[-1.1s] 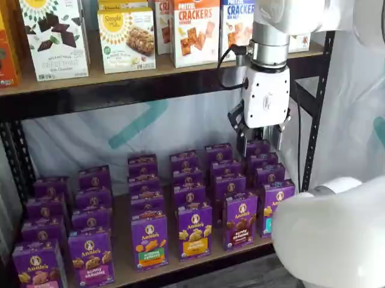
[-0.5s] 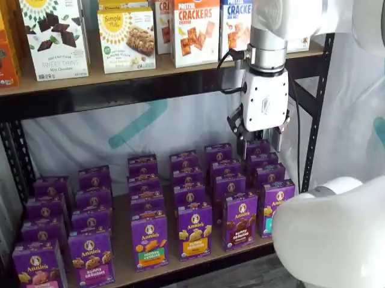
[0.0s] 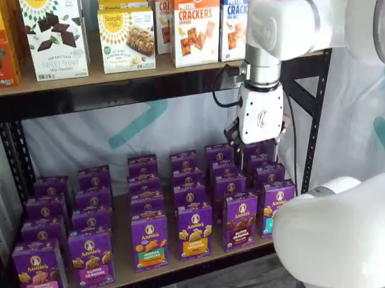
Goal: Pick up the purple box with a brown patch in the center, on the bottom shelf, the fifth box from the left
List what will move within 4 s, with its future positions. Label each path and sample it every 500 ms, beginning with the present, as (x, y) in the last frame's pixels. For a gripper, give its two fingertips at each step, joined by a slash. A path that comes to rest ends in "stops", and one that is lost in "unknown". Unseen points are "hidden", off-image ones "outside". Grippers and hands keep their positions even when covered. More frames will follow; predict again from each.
white gripper with black fingers: (241, 170)/(275, 162) (237, 184)/(270, 176) (234, 197)/(265, 190) (230, 210)/(262, 203) (227, 220)/(258, 214) (227, 226)/(256, 220) (226, 226)/(254, 220) (222, 223)/(250, 217) (219, 221)/(245, 215)

